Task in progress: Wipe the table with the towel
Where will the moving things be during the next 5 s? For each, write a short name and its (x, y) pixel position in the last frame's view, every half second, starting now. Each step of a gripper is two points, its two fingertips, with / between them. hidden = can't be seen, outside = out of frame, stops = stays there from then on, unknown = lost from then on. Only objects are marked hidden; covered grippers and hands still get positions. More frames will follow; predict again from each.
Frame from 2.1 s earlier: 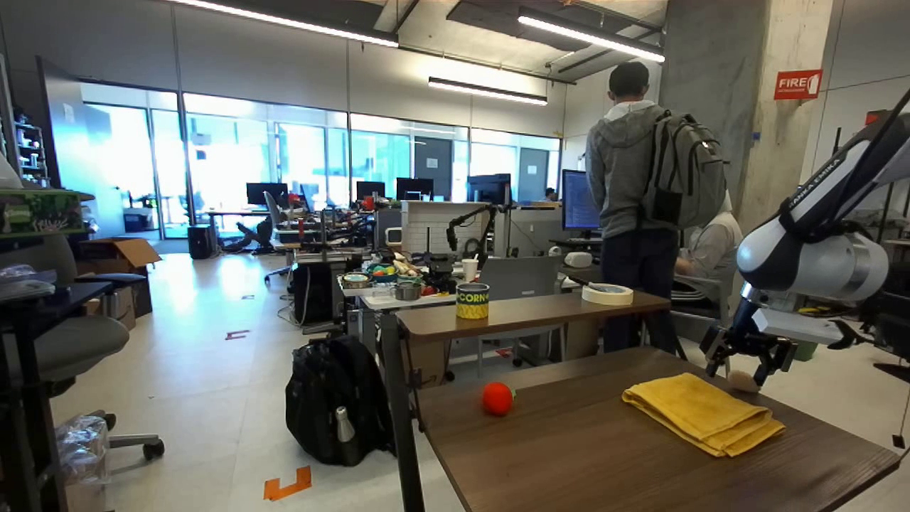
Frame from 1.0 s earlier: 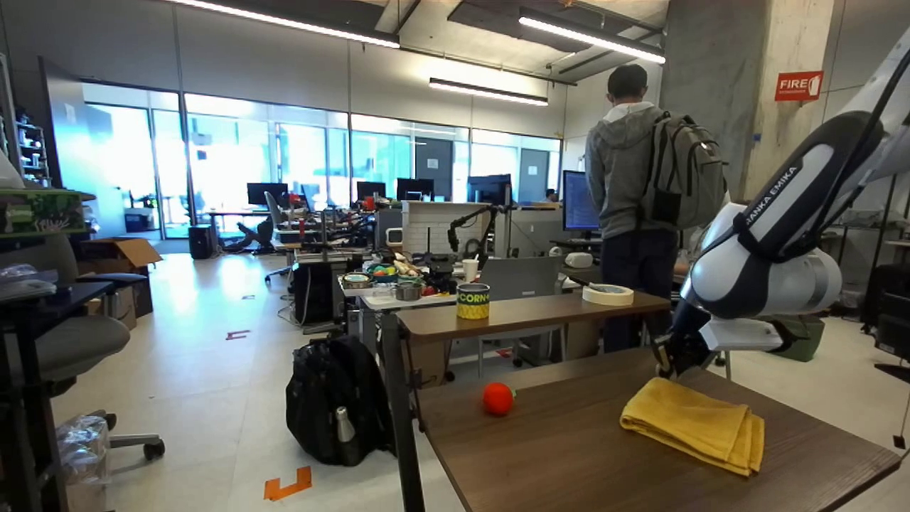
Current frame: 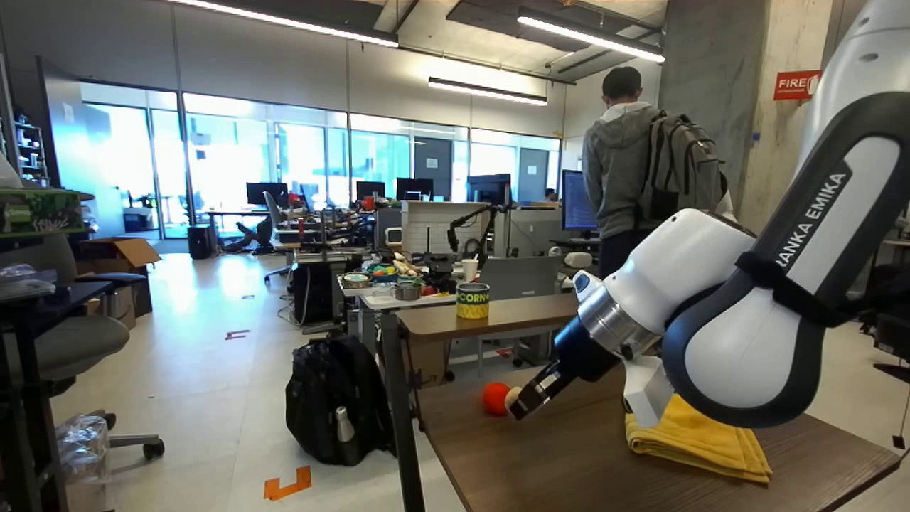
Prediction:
yellow towel: (694, 432) (694, 432) (694, 432) (694, 432) (694, 432) (694, 431) (695, 425) (717, 397) (704, 384) (669, 382) (660, 380)
beige egg-shaped toy: (518, 401) (513, 420) (506, 432) (500, 434) stops
gripper: (520, 408)/(515, 412) (513, 434)/(510, 437) (516, 437)/(508, 442) (542, 420)/(530, 433) (614, 357)/(597, 370) (680, 403)/(661, 419) (689, 440)/(670, 455) (715, 387)/(690, 402) (704, 381)/(675, 395) (632, 381)/(605, 397) (662, 376)/(634, 390)

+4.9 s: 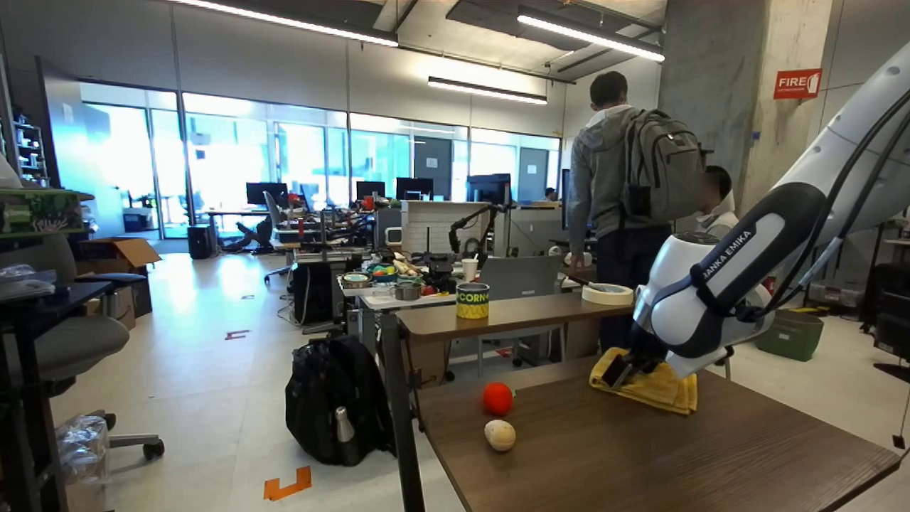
yellow towel: (644, 381) (687, 381) (682, 411) (715, 453) (737, 436) (737, 414) (712, 403) (691, 396) (689, 398) (699, 404) (718, 404)
gripper: (642, 379)/(615, 394) (691, 376)/(662, 389) (662, 405)/(642, 426) (718, 452)/(717, 484) (776, 430)/(753, 448) (773, 413)/(735, 421) (764, 394)/(720, 398) (721, 381)/(681, 387) (698, 368)/(659, 373) (708, 417)/(672, 420) (735, 416)/(697, 416)

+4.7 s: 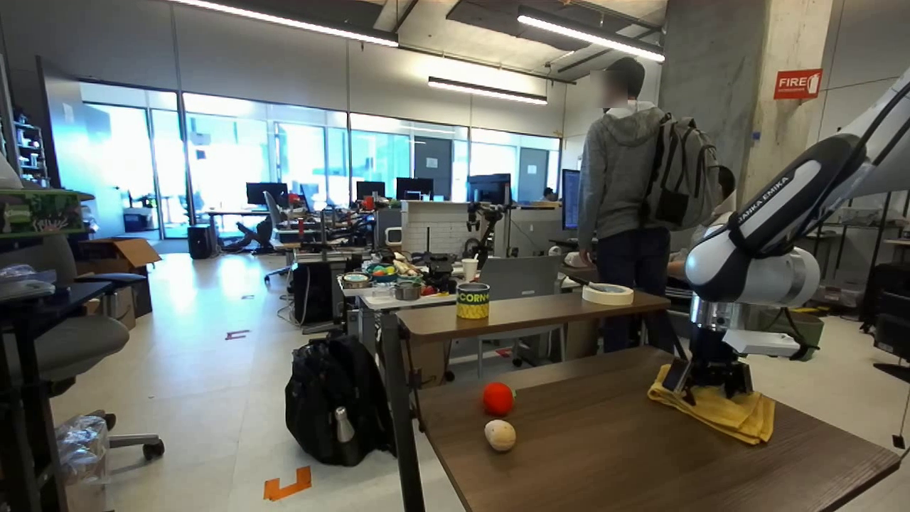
yellow towel: (712, 404) (722, 405) (737, 424) (773, 449) (795, 436) (768, 405) (695, 385) (642, 396) (626, 428) (648, 471) (718, 456)
gripper: (725, 419)/(687, 420) (734, 416)/(695, 416) (746, 435)/(715, 450) (776, 471)/(760, 506) (816, 441)/(780, 461) (791, 419)/(744, 421) (703, 394)/(660, 389) (649, 407)/(609, 408) (635, 439)/(602, 453) (652, 482)/outside (724, 463)/(709, 497)

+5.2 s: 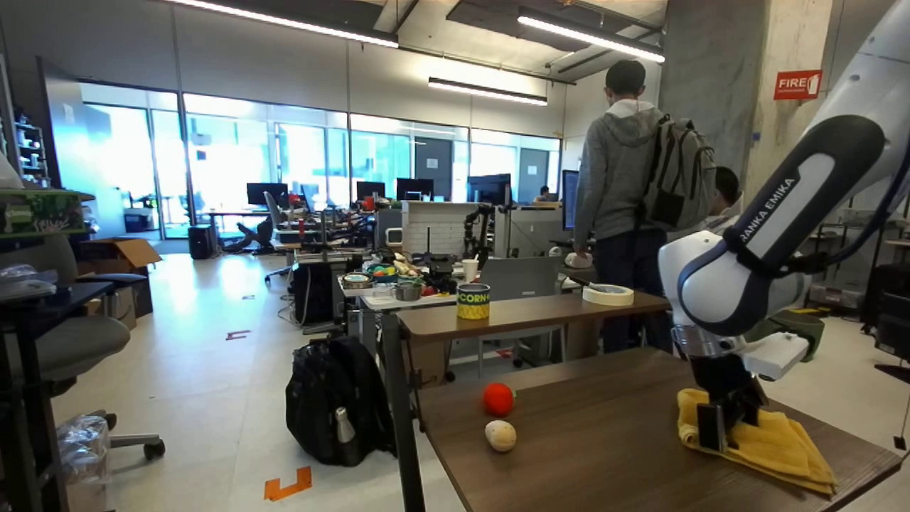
yellow towel: (752, 441) (768, 412) (703, 399) (689, 390) (674, 381) (678, 390) (688, 419) (702, 464) (673, 501) (650, 498) (693, 463)
gripper: (757, 445)/(736, 472) (785, 421)/(749, 433) (698, 409)/(665, 420) (650, 406)/(616, 415) (681, 390)/(643, 388) (684, 400)/(651, 402) (688, 429)/(664, 443) (713, 476)/(712, 511) outside outside (684, 461)/(695, 510)

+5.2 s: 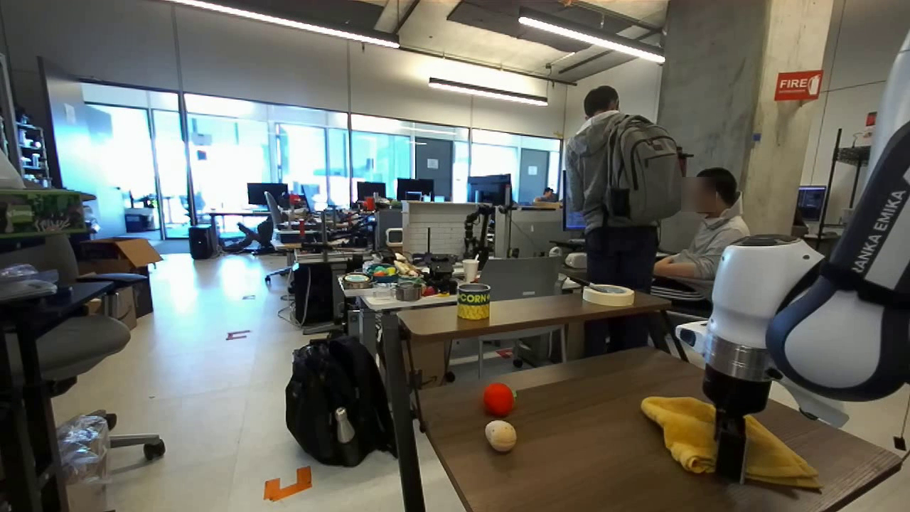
yellow towel: (725, 445) (765, 418) (702, 417) (682, 409) (662, 402) (652, 397) (664, 396) (677, 396) (698, 402) (720, 407) (724, 415)
gripper: (717, 444)/(720, 485) (770, 428)/(753, 450) (701, 427)/(680, 443) (671, 412)/(643, 419) (678, 403)/(648, 405) (642, 415)/(621, 424) (659, 410)/(636, 417) (672, 409)/(650, 417) (653, 431)/(647, 455) (686, 425)/(673, 451) (750, 416)/(726, 431)

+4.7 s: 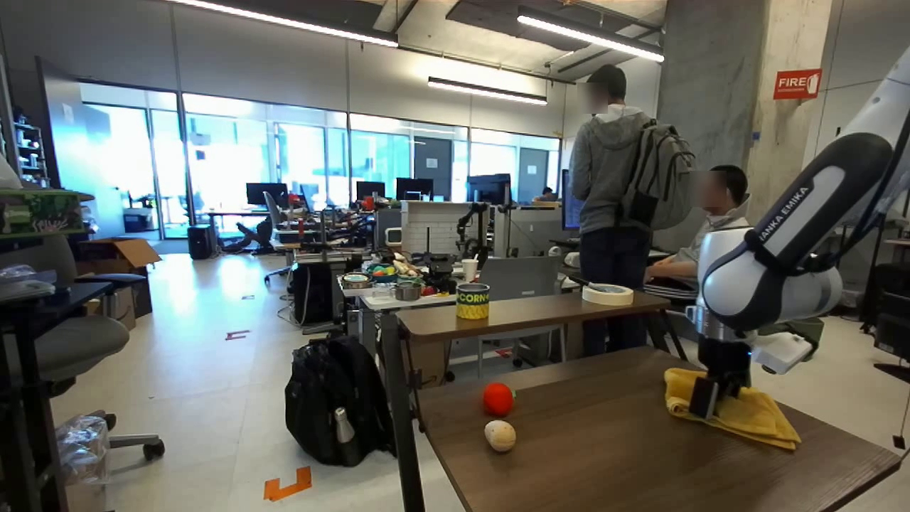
yellow towel: (729, 410) (719, 420) (708, 430) (746, 430) (791, 428) (756, 433) (716, 463) (706, 450) (707, 417) (706, 408) (706, 408)
gripper: (730, 418)/(709, 436) (742, 417)/(720, 434) (709, 433)/(704, 464) (714, 446)/(709, 478) (797, 438)/(776, 458) (765, 441)/(752, 466) (717, 469)/(725, 511) (705, 457)/(702, 496) (715, 404)/(692, 423) (669, 382)/(646, 398) (640, 359)/(622, 376)

